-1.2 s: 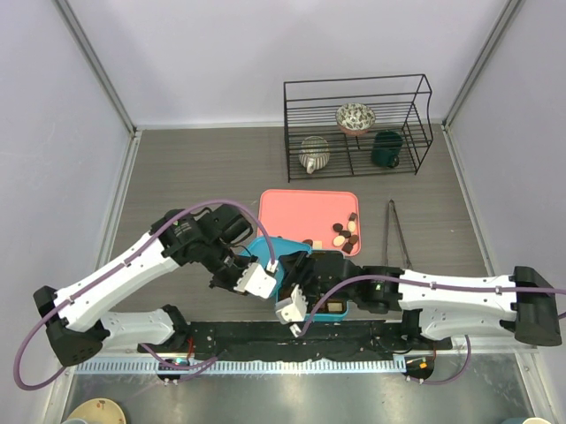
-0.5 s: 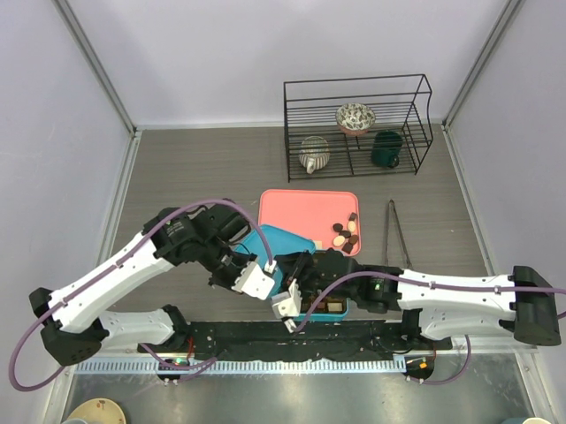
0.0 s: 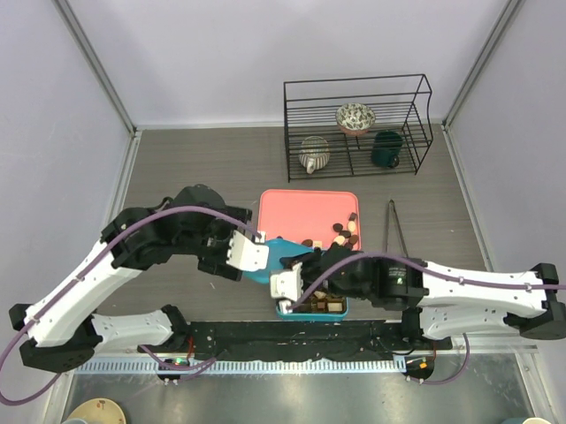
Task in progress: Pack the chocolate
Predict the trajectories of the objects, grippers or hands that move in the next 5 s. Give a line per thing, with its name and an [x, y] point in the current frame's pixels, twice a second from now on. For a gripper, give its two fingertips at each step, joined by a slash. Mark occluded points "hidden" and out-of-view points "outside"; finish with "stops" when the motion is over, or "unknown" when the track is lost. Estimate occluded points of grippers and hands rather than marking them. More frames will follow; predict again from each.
blue box lid: [280, 262] [305, 265] [317, 280] [315, 276] [315, 275] [318, 277] [319, 278] [319, 278] [317, 279] stops
robot's left gripper: [238, 220]/[232, 257] [180, 176]/[206, 206] [182, 206]/[208, 227] [191, 226]/[215, 245] [194, 234]/[217, 253] [196, 236]/[217, 256] [198, 236]/[219, 256] [198, 237]/[218, 259] [199, 240]/[219, 262] [199, 242]/[218, 264] [199, 243]/[218, 266]
robot's right gripper: [280, 262]/[280, 259] [308, 271]/[310, 268] [324, 285]/[326, 285] [319, 270]/[320, 271] [318, 279]/[332, 285] [328, 284]/[349, 288] [340, 286]/[364, 288] [353, 248]/[375, 253] [344, 246]/[366, 257] [330, 245]/[356, 260] [323, 238]/[350, 255]

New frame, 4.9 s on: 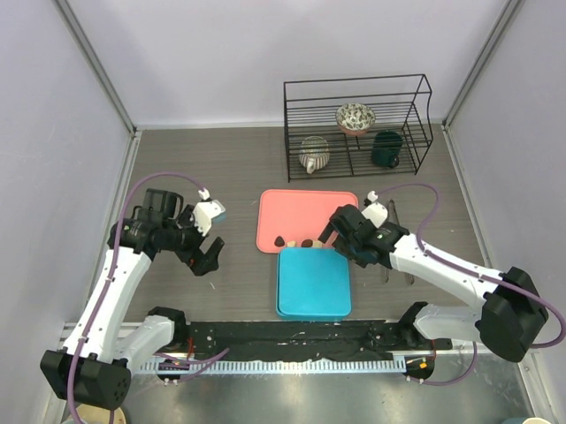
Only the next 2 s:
robot's right gripper: [323, 238]/[350, 255] [357, 245]/[362, 249] [360, 275]/[363, 277] [347, 278]/[351, 280] [339, 256]/[372, 266]

